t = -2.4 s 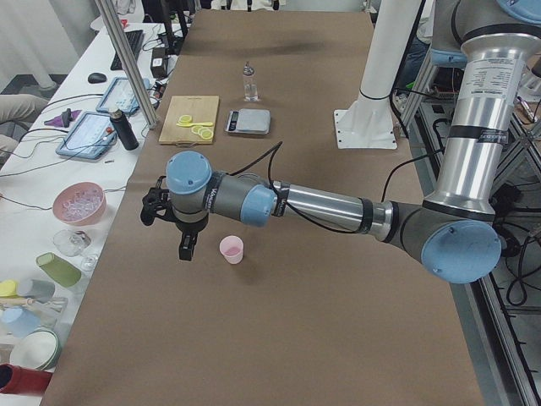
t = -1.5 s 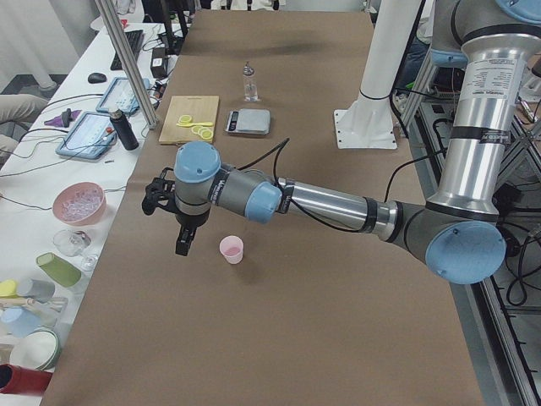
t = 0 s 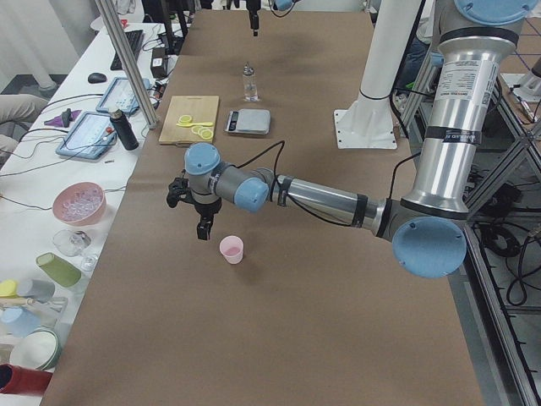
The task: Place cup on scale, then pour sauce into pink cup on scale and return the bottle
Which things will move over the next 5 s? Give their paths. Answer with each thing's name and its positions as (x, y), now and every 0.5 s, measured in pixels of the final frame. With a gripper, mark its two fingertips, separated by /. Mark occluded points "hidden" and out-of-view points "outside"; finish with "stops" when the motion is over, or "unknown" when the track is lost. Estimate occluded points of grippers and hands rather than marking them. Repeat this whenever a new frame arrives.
pink plastic cup: (232, 250) (232, 250) (232, 250) (232, 250) (232, 250) (232, 250) (232, 250) (232, 250) (232, 250) (232, 250) (230, 232)
robot's left gripper: (207, 237)/(215, 213) (200, 252)/(210, 228) (198, 259)/(209, 235) (200, 265)/(212, 242) (206, 267)/(217, 245) (211, 269)/(223, 247) (216, 274)/(228, 252) (220, 274)/(232, 252) (223, 271)/(231, 255) (227, 263)/(228, 261) (226, 245)/(227, 244)
robot's right gripper: (255, 36)/(252, 29) (258, 43)/(254, 36) (264, 49)/(258, 43) (269, 55)/(263, 49) (270, 57)/(264, 51) stops

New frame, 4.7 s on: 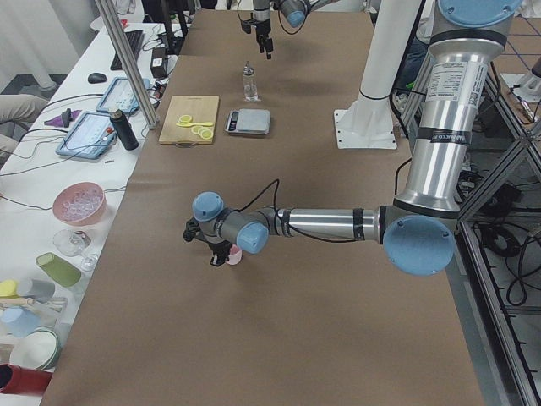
pink plastic cup: (232, 250) (229, 216) hidden hidden hidden hidden (253, 118) (255, 114) (258, 110) (260, 108) (262, 107)
robot's left gripper: (227, 260)/(228, 259) (226, 225)/(226, 223) (229, 185)/(230, 184) (239, 163)/(239, 162) (241, 158)/(241, 157) (246, 140)/(246, 140) (252, 127)/(252, 126) (257, 120)/(257, 119) (259, 116)/(259, 115) (263, 117)/(263, 117) (264, 114)/(264, 114)
robot's right gripper: (269, 59)/(262, 54) (269, 62)/(261, 56) (268, 69)/(260, 62) (267, 71)/(259, 64) (267, 72)/(260, 65) (265, 74)/(258, 67) (262, 76)/(255, 69) (258, 79)/(251, 72) (258, 83)/(250, 75) (256, 84)/(248, 76) (252, 85)/(245, 76)

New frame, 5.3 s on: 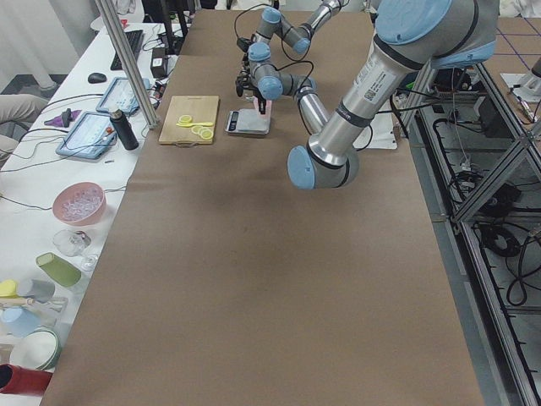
pink plastic cup: (263, 107) (262, 108) (262, 110) (260, 111) (257, 110) (254, 110) stops
robot's left gripper: (263, 115)/(263, 114) (262, 117)/(262, 116) (262, 118)/(262, 117) (262, 118)/(262, 118) (259, 118)/(259, 117) (253, 118)/(253, 118) (252, 119)/(252, 118) (251, 118)/(251, 117) (251, 120)/(252, 109) (251, 112)/(253, 96) (243, 109)/(245, 91)

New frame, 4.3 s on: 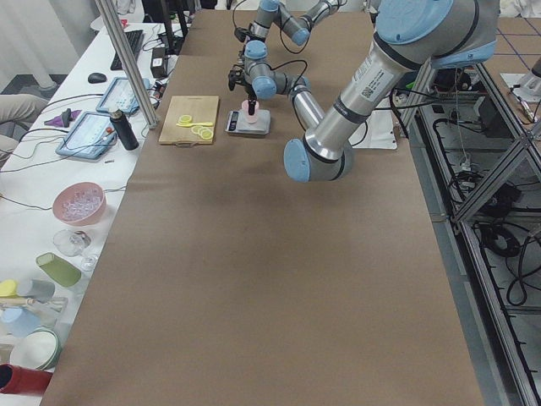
robot's left gripper: (251, 116)/(253, 100) (248, 108)/(249, 91) (232, 117)/(234, 99) (215, 143)/(218, 124) (202, 168)/(207, 148) (185, 180)/(190, 158) (183, 207)/(190, 182) (185, 228)/(192, 202) (187, 240)/(195, 212) (190, 243)/(197, 216) (190, 244)/(198, 216)
robot's right gripper: (247, 77)/(242, 71) (247, 76)/(242, 69) (250, 74)/(244, 67) (253, 76)/(247, 67) (257, 75)/(249, 66) (259, 74)/(251, 64) (262, 75)/(254, 65) (265, 74)/(257, 64) (263, 76)/(254, 66) (261, 79)/(251, 69) (258, 79)/(247, 70)

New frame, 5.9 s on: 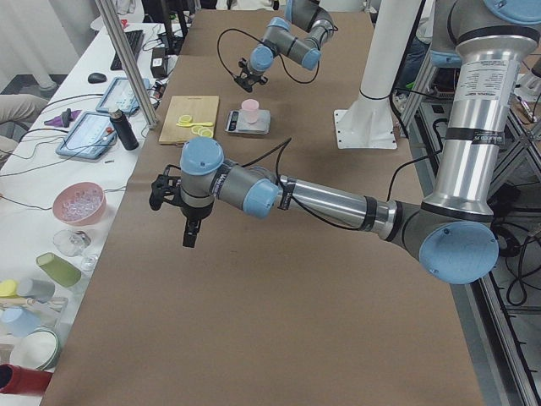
robot's right gripper: (256, 81)/(245, 72) (253, 78)/(243, 69) (249, 76)/(238, 67) stops

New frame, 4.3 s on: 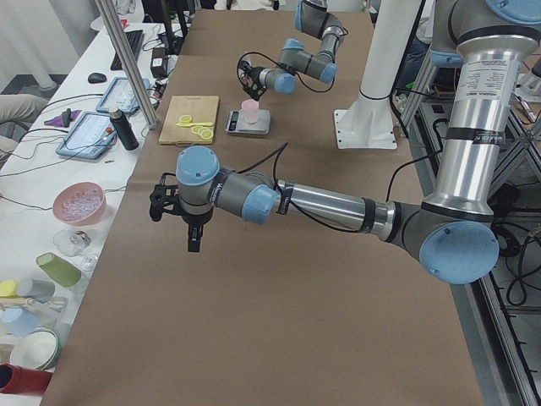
clear glass sauce bottle: (250, 75) (250, 73) (243, 70) (232, 68) (222, 65) (222, 60) (222, 55) (225, 52) (229, 49) (233, 46) (235, 42)
robot's left gripper: (195, 247)/(198, 219) (194, 247)/(198, 218) (193, 244)/(197, 215) (192, 239)/(197, 210) (191, 239)/(196, 210) (182, 252)/(189, 222) (173, 275)/(183, 244) (169, 281)/(181, 249) (165, 276)/(177, 245) (163, 273)/(176, 242) (162, 271)/(175, 241)
robot's right gripper: (247, 75)/(239, 67) (247, 74)/(239, 65) (249, 79)/(241, 69) (240, 80)/(232, 68) (222, 74)/(216, 62) (216, 62)/(210, 52) (218, 57)/(213, 49) (223, 54)/(219, 47) (226, 49)/(223, 43) (230, 48)/(227, 42) (231, 41)/(227, 36)

